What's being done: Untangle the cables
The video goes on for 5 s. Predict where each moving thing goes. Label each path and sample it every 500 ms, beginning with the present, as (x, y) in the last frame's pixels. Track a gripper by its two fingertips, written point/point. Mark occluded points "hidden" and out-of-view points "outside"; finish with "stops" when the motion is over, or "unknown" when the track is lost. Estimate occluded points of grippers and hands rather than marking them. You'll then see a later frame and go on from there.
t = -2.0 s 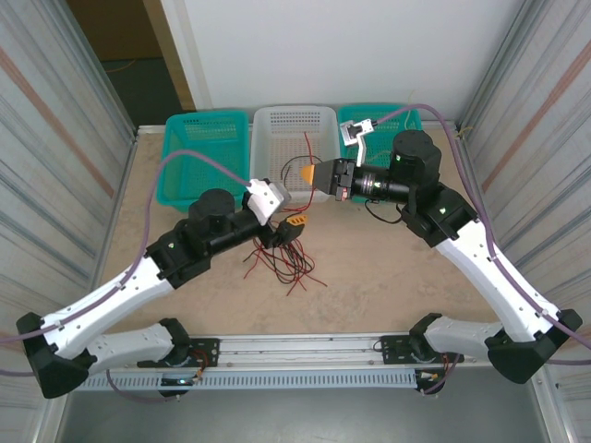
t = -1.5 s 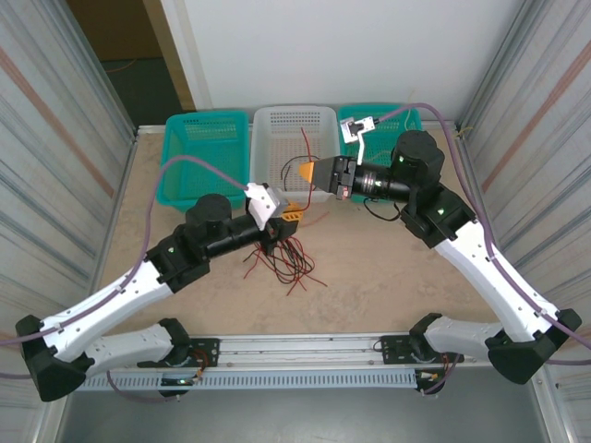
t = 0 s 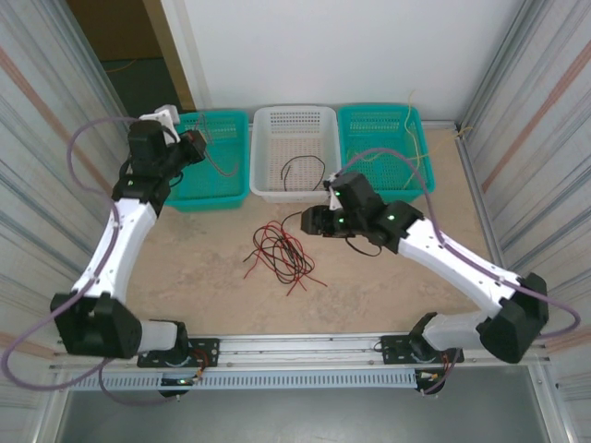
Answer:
short red cable: (212, 153) (224, 162) (228, 165) stops
long red cable: (284, 256) (284, 256) (284, 256) (284, 240) (284, 213) (285, 187) (287, 171) (284, 171) (279, 182) (274, 193) (252, 185)
long red cable: (280, 257) (280, 257) (280, 257) (270, 261) (253, 269) (239, 276) stops
short red cable: (285, 260) (285, 260) (285, 260) (274, 266) (255, 276) (239, 283) stops
black cable: (283, 254) (283, 254) (283, 254) (279, 254) (274, 254) (268, 260) (260, 287) stops
black cable: (284, 261) (284, 261) (284, 261) (272, 267) (252, 277) (235, 284) stops
black cable: (276, 256) (276, 256) (276, 256) (266, 257) (249, 260) (235, 262) stops
robot's left gripper: (202, 137)/(203, 137) (192, 154)/(210, 147) (236, 209)/(248, 209) (243, 227)/(255, 226) (272, 223)/(285, 224) (267, 208)/(286, 217) (249, 193)/(272, 204) (235, 196)/(260, 204) (221, 190)/(242, 194) (237, 193)/(240, 194) (229, 194)/(230, 194)
robot's right gripper: (304, 222)/(319, 223) (291, 240)/(309, 235) (303, 259)/(313, 256) (307, 258)/(307, 258) (301, 226)/(301, 226) (315, 207)/(315, 206) (322, 196)/(322, 195) (320, 197)/(320, 197) (316, 201)/(317, 200) (314, 203)/(315, 203) (338, 183)/(355, 181)

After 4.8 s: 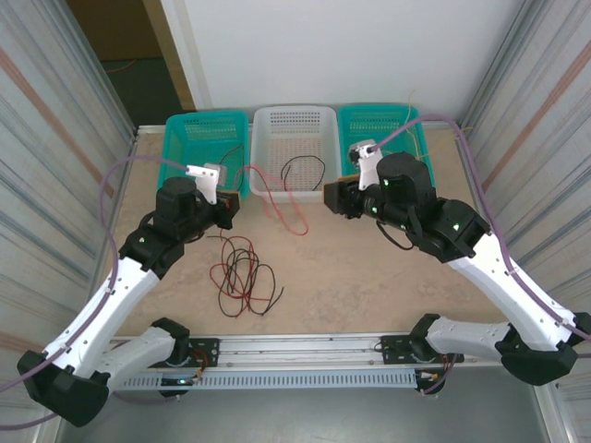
long red cable: (271, 200) (224, 162) (200, 146) (207, 158) stops
long red cable: (239, 274) (239, 274) (239, 274) (239, 274) (239, 274) (239, 274) (239, 274) (246, 274) (257, 275) (256, 274) (254, 271)
short red cable: (239, 283) (239, 283) (239, 283) (239, 283) (239, 283) (239, 283) (239, 283) (246, 284) (258, 281) stops
black cable: (260, 287) (260, 287) (260, 287) (260, 287) (260, 287) (260, 287) (260, 287) (274, 280) (284, 280) (285, 278) (285, 271)
black cable: (235, 284) (235, 284) (235, 284) (235, 284) (235, 284) (235, 284) (235, 284) (240, 282) (249, 279) stops
black cable: (235, 262) (235, 262) (235, 262) (235, 262) (235, 262) (235, 262) (235, 262) (243, 260) (260, 254) stops
robot's left gripper: (238, 195)/(239, 195) (192, 165)/(192, 165) (178, 139)/(181, 137) (172, 155)/(188, 142) (203, 203)/(218, 197) (197, 258)/(213, 249) (203, 279)/(218, 269) (224, 280)/(237, 271) (243, 258)/(255, 250) (218, 254)/(230, 245) (218, 260)/(230, 251)
robot's right gripper: (326, 187)/(339, 182) (338, 190)/(354, 188) (315, 214)/(328, 211) (302, 224)/(315, 221) (282, 256)/(295, 253) (251, 280)/(262, 276) (254, 282)/(258, 281) (294, 261)/(300, 260) (290, 270)/(301, 267) (275, 283)/(286, 279) (273, 282)/(282, 279)

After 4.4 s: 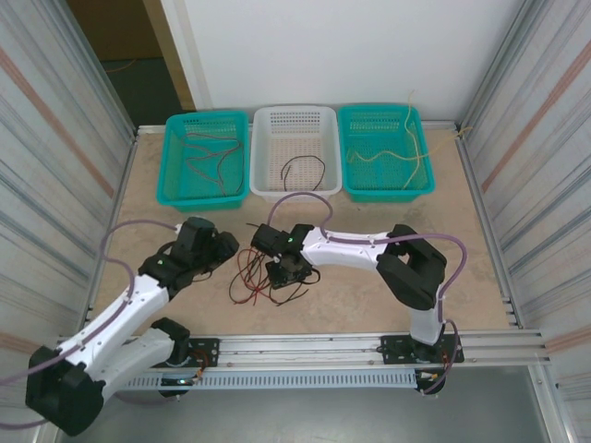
black cable: (284, 280) (285, 272) (286, 265) (287, 263) (288, 262) (284, 257) (276, 235) (289, 236) (301, 249) (283, 222) (287, 199)
robot's left gripper: (222, 252)/(234, 243) (217, 260)/(229, 251) (221, 259)/(233, 251) (239, 247)/(250, 239) (239, 247)/(249, 240) (246, 244)/(257, 237) (262, 223)/(271, 220) (280, 224)/(280, 224) (293, 242)/(294, 242) (270, 214)/(271, 214) (274, 124)/(287, 118)
robot's right gripper: (278, 282)/(289, 279) (271, 283)/(282, 279) (283, 272)/(283, 272) (286, 242)/(296, 240) (297, 264)/(305, 262) (300, 255)/(300, 255) (287, 223)/(288, 223) (303, 209)/(304, 208) (313, 191)/(327, 188) (338, 187)/(357, 186) (354, 203)/(373, 204)

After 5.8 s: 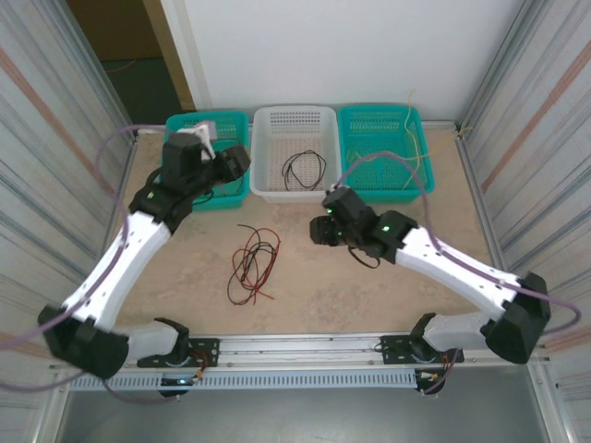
long red cable: (256, 265) (256, 265) (253, 265) (254, 264) (258, 254) (271, 217) (271, 209) (275, 209) (278, 210) (284, 196) (265, 187)
robot's left gripper: (231, 159)/(247, 154) (217, 231)/(218, 231) (209, 251)/(209, 250) (213, 248)/(214, 248) (219, 232)/(221, 231) (248, 213)/(259, 213) (251, 208)/(267, 209) (266, 203)/(276, 205) (277, 210)/(277, 210) (262, 219)/(262, 219) (243, 225)/(244, 225)
robot's right gripper: (316, 228)/(333, 226) (273, 251)/(286, 249) (244, 283)/(253, 279) (248, 283)/(252, 282) (254, 258)/(255, 258) (269, 212)/(269, 212) (279, 201)/(279, 201) (279, 200)/(279, 199) (281, 196)/(281, 196) (318, 165)/(318, 165) (349, 168)/(356, 174)

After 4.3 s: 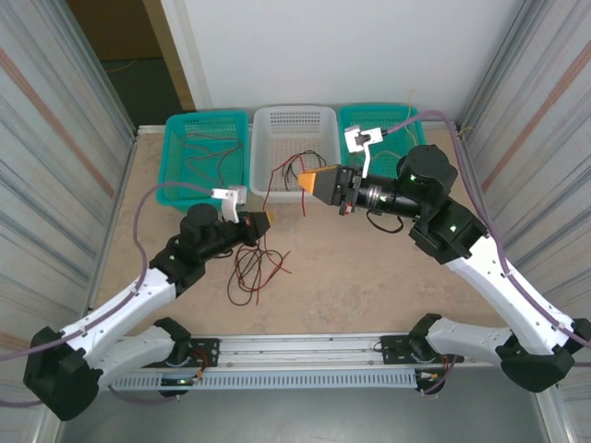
long red cable: (282, 202) (287, 187) (233, 187) (201, 161) (204, 163) (212, 163) stops
short red cable: (260, 274) (260, 274) (260, 274) (260, 274) (260, 274) (259, 274) (259, 274) (259, 274) (268, 269) (284, 261) (301, 253)
black cable: (246, 276) (246, 276) (246, 276) (246, 276) (246, 276) (245, 276) (245, 274) (244, 272) (251, 254) (263, 224) (275, 195)
black cable: (255, 255) (255, 255) (255, 255) (255, 255) (255, 255) (255, 255) (255, 254) (255, 254) (259, 250) (265, 244) (271, 238)
robot's left gripper: (271, 215)/(272, 215) (250, 224)/(250, 224) (221, 191)/(222, 191) (168, 142)/(168, 141) (176, 146)/(191, 134) (204, 189)/(220, 182) (218, 276)/(231, 271) (226, 294)/(229, 293) (236, 250)/(237, 250) (248, 225)/(248, 225) (252, 185)/(252, 185)
robot's right gripper: (302, 177)/(302, 177) (344, 162)/(344, 163) (356, 184)/(367, 192) (334, 202)/(347, 206) (317, 208)/(330, 210) (300, 219)/(313, 219) (293, 226)/(306, 226) (294, 224)/(307, 224) (300, 207)/(313, 207) (301, 204)/(317, 204) (287, 215)/(305, 207)

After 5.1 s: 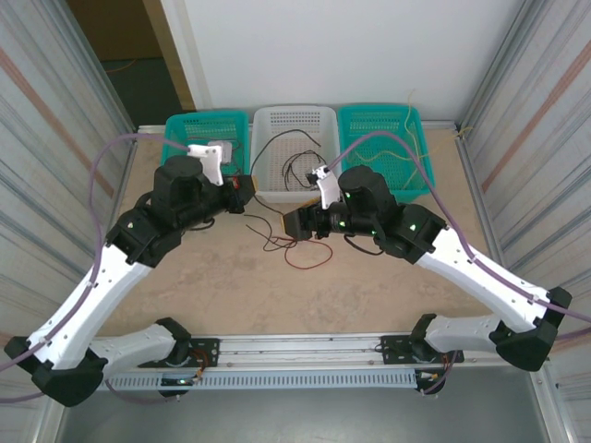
black cable: (277, 189) (286, 188) (287, 198) (285, 211) (301, 203) (310, 193) (313, 189) (313, 186) (320, 187) (317, 176) (307, 156)
black cable: (272, 236) (278, 236) (278, 239) (277, 242) (298, 230) stops
robot's left gripper: (256, 181)/(256, 181) (269, 179)/(270, 179) (268, 176)/(268, 176) (262, 174)/(278, 172) (273, 204)/(293, 213) (304, 216)/(324, 238) (305, 216)/(319, 232) (309, 224)/(310, 225) (300, 227)/(308, 233) (287, 227)/(298, 232) (243, 242)/(264, 243)
robot's right gripper: (283, 218)/(300, 208) (272, 211)/(286, 201) (273, 211)/(273, 211) (282, 203)/(283, 203) (309, 178)/(309, 178) (323, 168)/(324, 168) (327, 166)/(327, 166) (329, 162)/(330, 162) (336, 166)/(337, 166) (331, 161)/(332, 161) (318, 120)/(318, 120)

